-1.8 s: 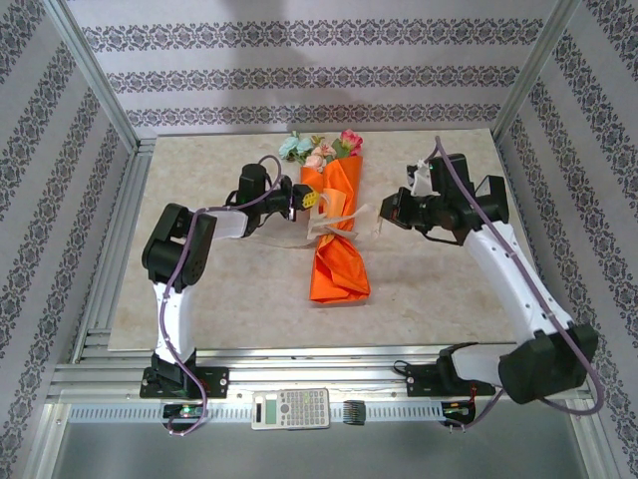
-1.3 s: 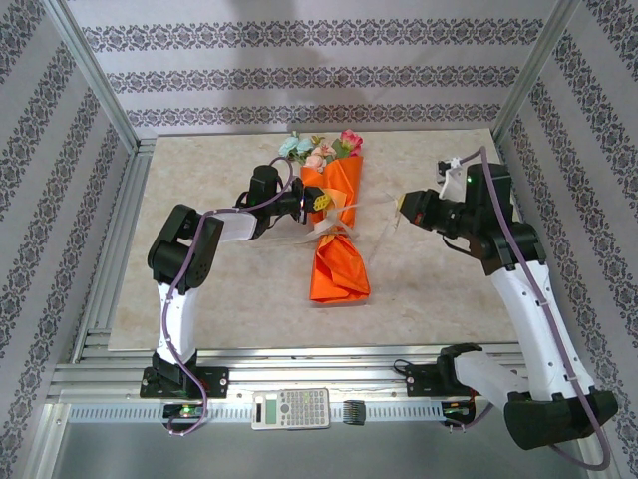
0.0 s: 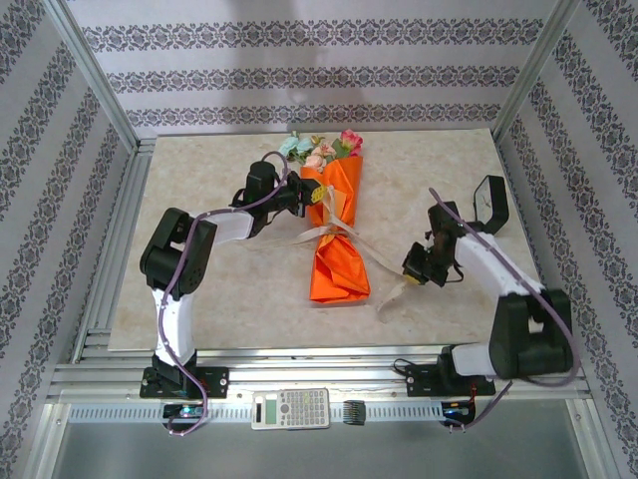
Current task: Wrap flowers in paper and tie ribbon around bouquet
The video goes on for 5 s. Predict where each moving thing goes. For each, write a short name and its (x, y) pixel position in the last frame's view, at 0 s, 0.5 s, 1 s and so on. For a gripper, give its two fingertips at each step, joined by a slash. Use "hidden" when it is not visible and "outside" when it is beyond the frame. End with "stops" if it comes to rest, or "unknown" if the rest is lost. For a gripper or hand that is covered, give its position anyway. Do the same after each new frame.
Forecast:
robot's left gripper: (324, 188)/(324, 188) (320, 196)/(320, 196) (319, 195)/(319, 195) (319, 200)/(319, 200) (319, 200)/(319, 200) (319, 201)/(319, 201) (319, 200)/(319, 200) (320, 201)/(320, 201) (318, 206)/(318, 206) stops
robot's right gripper: (407, 277)/(408, 277) (390, 251)/(400, 255) (371, 219)/(376, 224) (345, 219)/(346, 226) (346, 221)/(347, 231) (343, 222)/(344, 233) (344, 227)/(344, 238) (345, 230)/(345, 230) (346, 222)/(346, 222) (353, 222)/(353, 227) (353, 225)/(353, 225)

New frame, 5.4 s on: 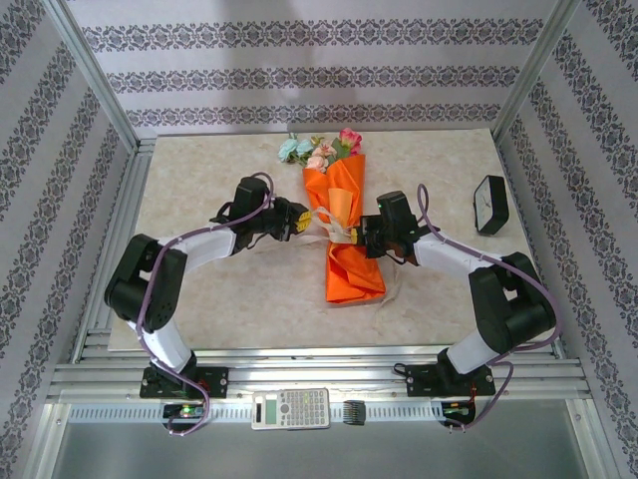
beige ribbon: (336, 236) (338, 237) (339, 238) (340, 238) (341, 237) (342, 237) (342, 237) (343, 236) (345, 235) (350, 230) (350, 229)
robot's left gripper: (309, 219)/(310, 215) (321, 232)/(324, 224) (338, 243)/(343, 233) (340, 245)/(345, 232) (342, 241)/(346, 228) (342, 239)/(347, 226) (343, 236)/(346, 227) (344, 229)/(345, 227) (346, 225)/(346, 224) (347, 218)/(347, 218) (347, 218)/(347, 217)
robot's right gripper: (353, 235)/(353, 235) (352, 232)/(352, 233) (351, 233)/(351, 233) (351, 232)/(351, 232) (351, 233)/(351, 233) (351, 234)/(351, 234) (351, 234)/(351, 235) (352, 235)/(352, 236) (349, 234)/(349, 235) (359, 222)/(358, 230) (358, 209)/(357, 217)

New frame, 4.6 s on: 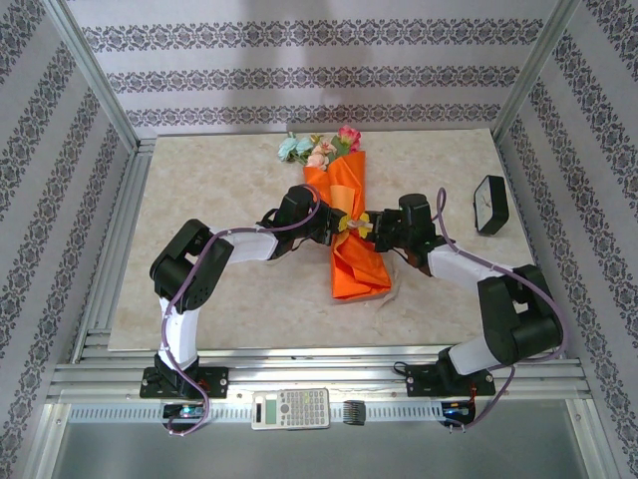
robot's left gripper: (347, 218)/(347, 218) (347, 218)/(347, 217) (347, 218)/(347, 218) (347, 218)/(347, 218) (347, 218)/(347, 218) (340, 232)/(344, 216) (320, 235)/(326, 217) (323, 218)/(326, 207) (320, 218)/(320, 218) (311, 228)/(311, 228) (305, 236)/(305, 236)
robot's right gripper: (361, 219)/(360, 227) (358, 210)/(357, 217) (356, 214)/(354, 223) (355, 215)/(352, 225) (353, 216)/(351, 223) (353, 219)/(353, 219) (353, 219)/(353, 219) (353, 219)/(353, 219) (356, 215)/(356, 215) (361, 213)/(361, 214) (374, 214)/(374, 214)

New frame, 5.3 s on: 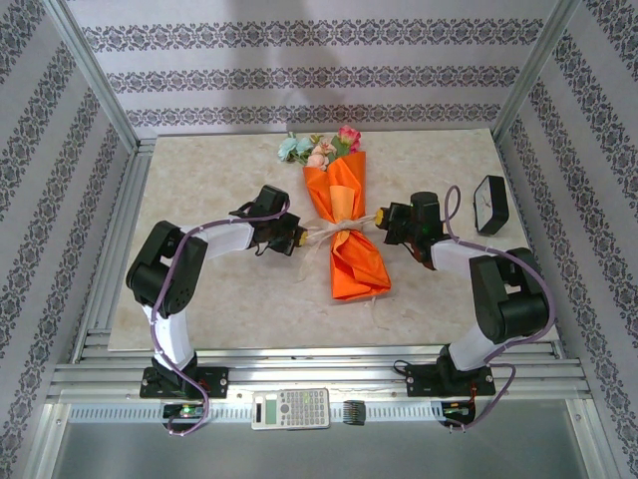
robot's left gripper: (304, 237)/(304, 237) (298, 242)/(298, 242) (297, 242)/(297, 242) (306, 237)/(306, 237) (306, 237)/(306, 237) (307, 235)/(307, 235) (306, 237)/(306, 237) (297, 239)/(297, 239) (293, 245)/(293, 245) (287, 243)/(287, 243) (284, 243)/(284, 243)
robot's right gripper: (378, 214)/(378, 214) (392, 213)/(392, 214) (399, 219)/(399, 219) (380, 213)/(377, 228) (368, 216)/(368, 224) (368, 219)/(369, 229) (368, 225)/(368, 225) (380, 220)/(380, 220) (385, 222)/(385, 222) (388, 222)/(388, 223) (392, 221)/(392, 221)

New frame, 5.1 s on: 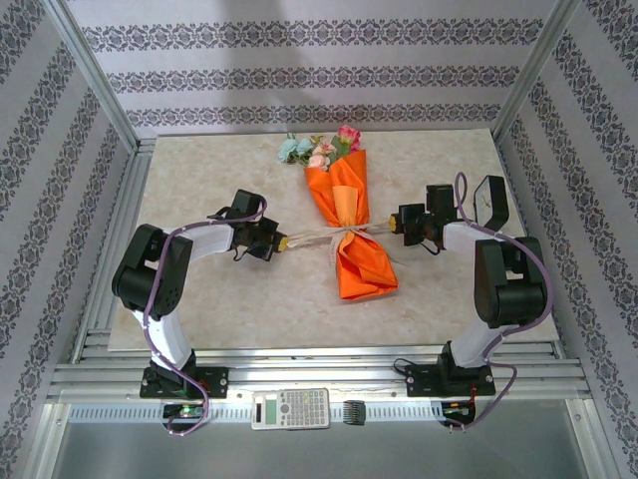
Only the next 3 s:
robot's left gripper: (284, 243)/(284, 243) (277, 243)/(277, 243) (275, 243)/(275, 243) (248, 230)/(265, 201) (162, 244)/(199, 229) (170, 252)/(206, 249) (179, 234)/(213, 230)
robot's right gripper: (392, 221)/(392, 222) (397, 221)/(397, 221) (396, 222)/(396, 223) (411, 192)/(427, 223) (431, 244)/(467, 254) (416, 223)/(449, 226) (414, 217)/(448, 218)

